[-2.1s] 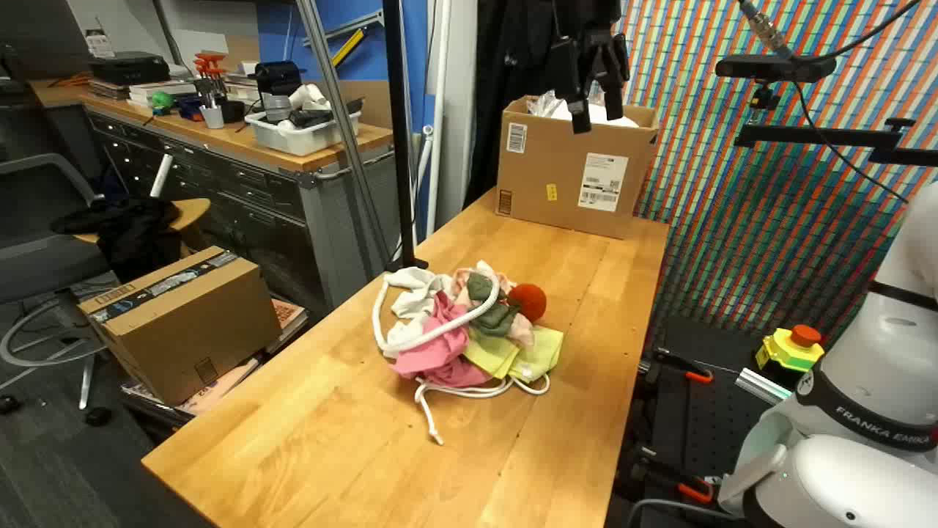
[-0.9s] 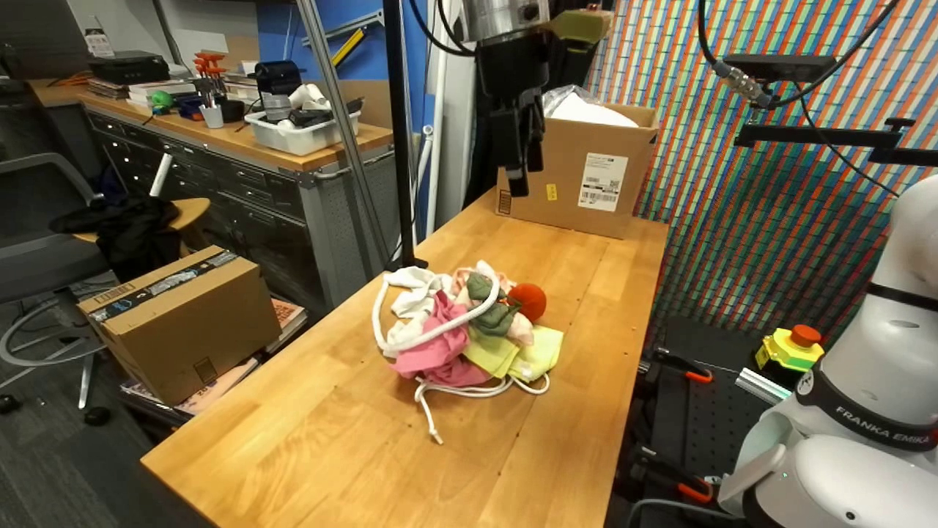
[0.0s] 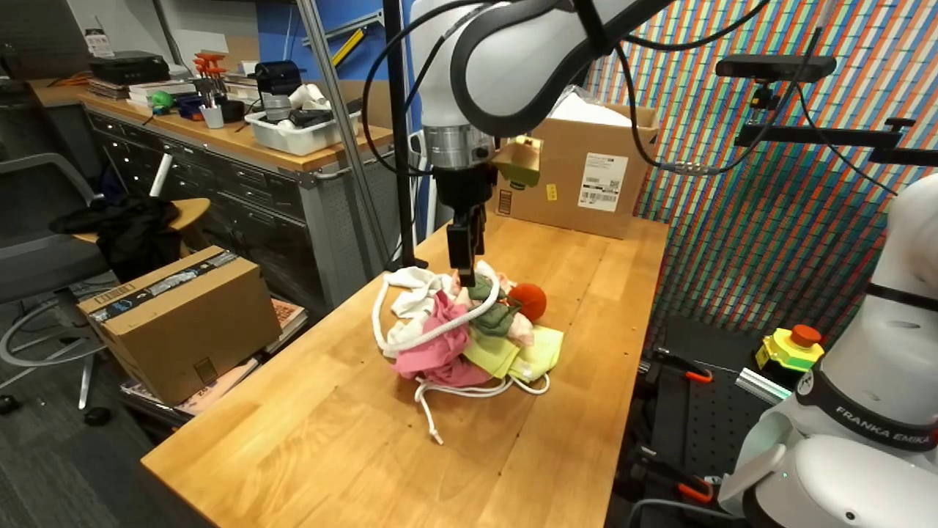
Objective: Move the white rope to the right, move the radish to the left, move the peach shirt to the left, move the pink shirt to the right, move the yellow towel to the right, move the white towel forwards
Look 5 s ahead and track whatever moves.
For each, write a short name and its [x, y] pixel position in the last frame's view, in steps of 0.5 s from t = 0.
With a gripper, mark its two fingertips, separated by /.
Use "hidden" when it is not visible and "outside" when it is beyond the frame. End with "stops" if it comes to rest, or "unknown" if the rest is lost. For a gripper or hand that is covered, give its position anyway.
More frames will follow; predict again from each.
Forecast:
thick white rope: [434, 315] [434, 315] [434, 315] [434, 315] [434, 315] [434, 317] [433, 275] [432, 224] [435, 174] [471, 136] [518, 118]
gripper: [478, 254]/[470, 284] [477, 286]/[470, 318] [482, 296]/[482, 329] [470, 300]/[472, 333] [467, 306]/[471, 338] [468, 314]/[470, 326] [457, 293]/[457, 297] [440, 213]/[439, 217] [452, 135]/[450, 138] [488, 90]/[485, 93] [526, 69]/[522, 71]

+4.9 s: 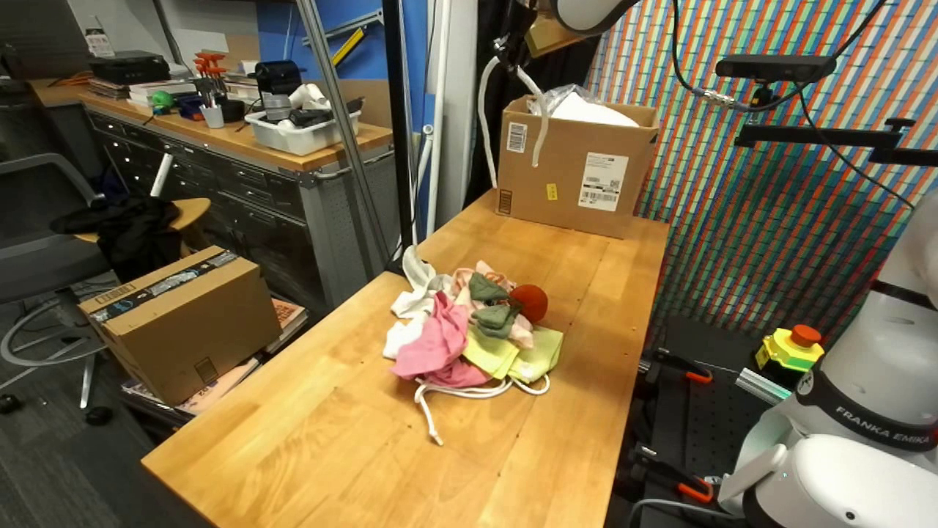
thick white rope: [510, 114] [539, 128] [560, 151] [538, 245] stops
gripper: [517, 72]/[513, 73] [546, 80]/[542, 81] [568, 99]/[562, 101] [576, 94]/[549, 103] [542, 118]/[508, 135] [527, 188]/[495, 208] [555, 232]/[527, 253] [565, 256]/[552, 279] [536, 271]/[523, 296] stops

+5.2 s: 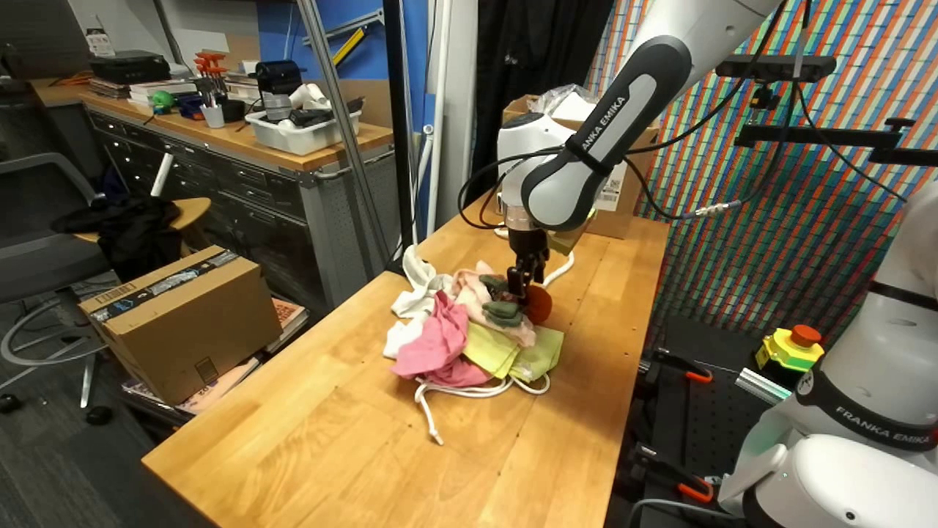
red plush radish with green leaves: [516, 302] [519, 300] [516, 290] [488, 270] [444, 276] [412, 316] [352, 368] [299, 406] [278, 421] [270, 430] [268, 463]
gripper: [539, 281]/[525, 302] [536, 295]/[531, 302] [532, 281]/[531, 284] [502, 239]/[500, 242] [460, 249]/[458, 252] [429, 280]/[427, 285] [375, 326]/[372, 332] [325, 376]/[319, 380] [315, 392]/[309, 396] [310, 407]/[303, 410] [323, 423]/[285, 439]

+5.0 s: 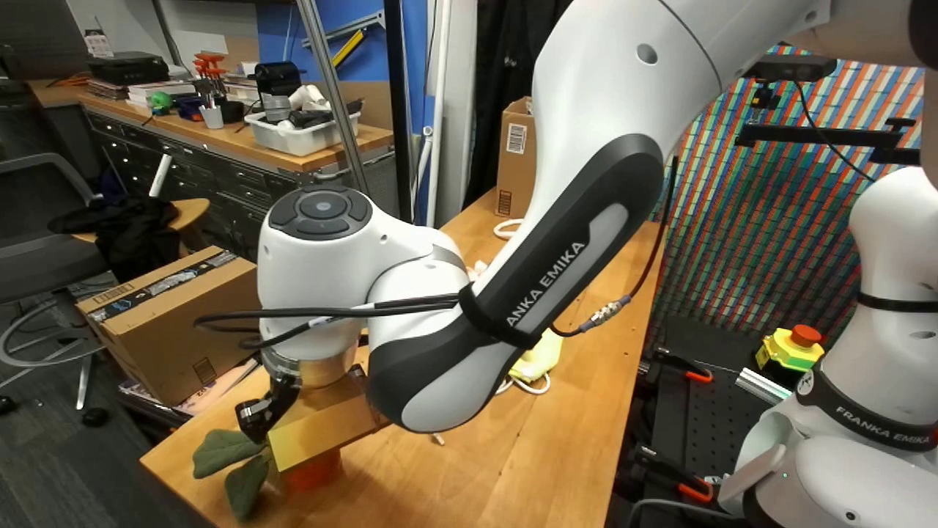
gripper: [323, 423]/[285, 439] [345, 393]/[280, 424] [437, 310]/[390, 332] [533, 276]/[496, 295] [559, 277]/[523, 293] [540, 301]/[503, 318] [522, 287]/[489, 307] [503, 282]/[475, 303] [504, 280]/[477, 300] [501, 288]/[485, 300] [502, 292]/[499, 294]

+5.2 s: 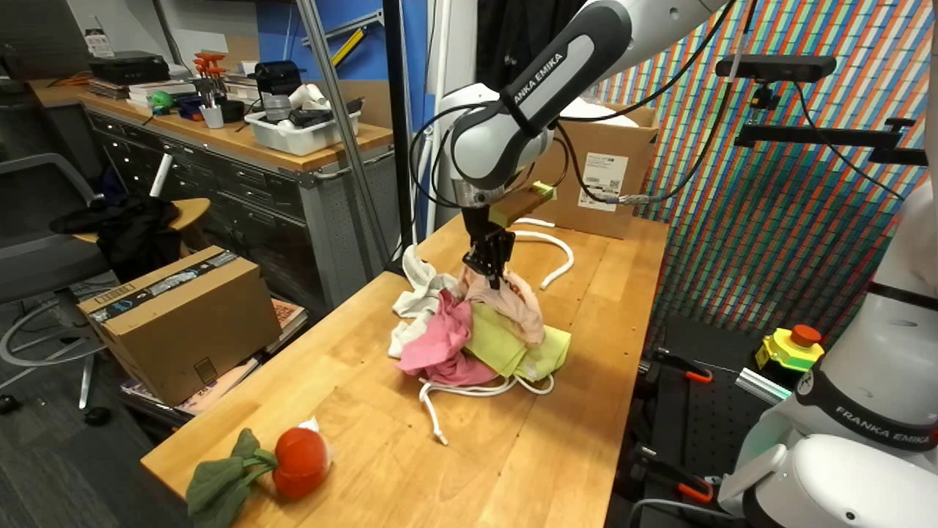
peach shirt: [504, 302] [484, 266] [443, 199] [455, 193] [485, 245] [522, 331] [539, 411] [534, 471] [500, 504] [466, 515] [454, 520]
gripper: [500, 284]/[498, 286] [480, 236]/[478, 238] [457, 147]/[453, 148] [457, 110]/[454, 110] [485, 155]/[483, 157] [515, 251]/[515, 255] [535, 333]/[535, 338] [527, 399]/[526, 405] [507, 449]/[505, 454] [474, 460]/[470, 465] [487, 454]/[463, 483]

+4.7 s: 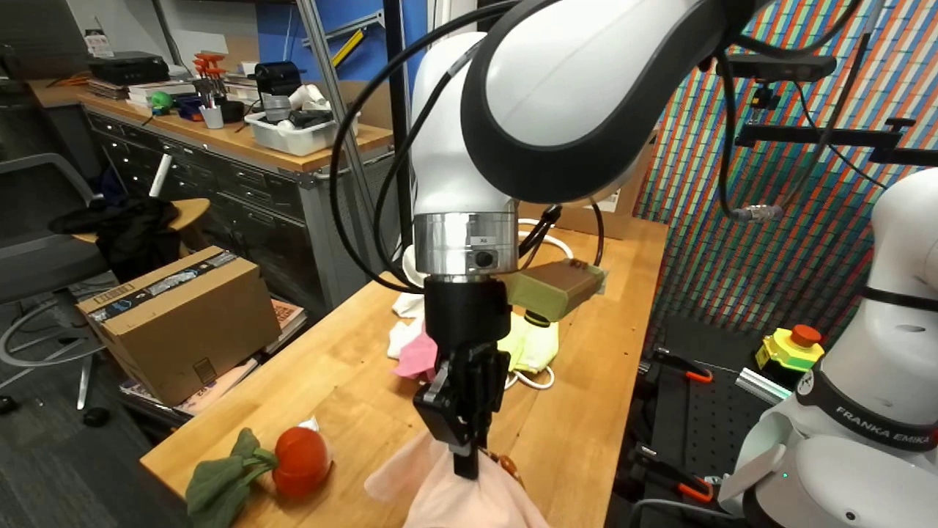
pink shirt: [443, 346] [443, 346] [443, 346] [443, 346] [443, 346] [443, 347] [443, 349] [444, 351] [444, 351] [441, 351] [421, 334]
yellow towel: [507, 334] [507, 334] [507, 334] [507, 334] [507, 334] [507, 334] [508, 334] [509, 333] [506, 332] [504, 331] [485, 325]
gripper: [476, 462]/[469, 471] [490, 447]/[458, 485] [486, 399]/[447, 443] [455, 329]/[418, 357] [462, 305]/[427, 329] [455, 308]/[419, 331] [459, 315]/[423, 338] [460, 312]/[425, 335] [448, 318]/[427, 330] [437, 320]/[433, 323] [427, 304]/[423, 306]

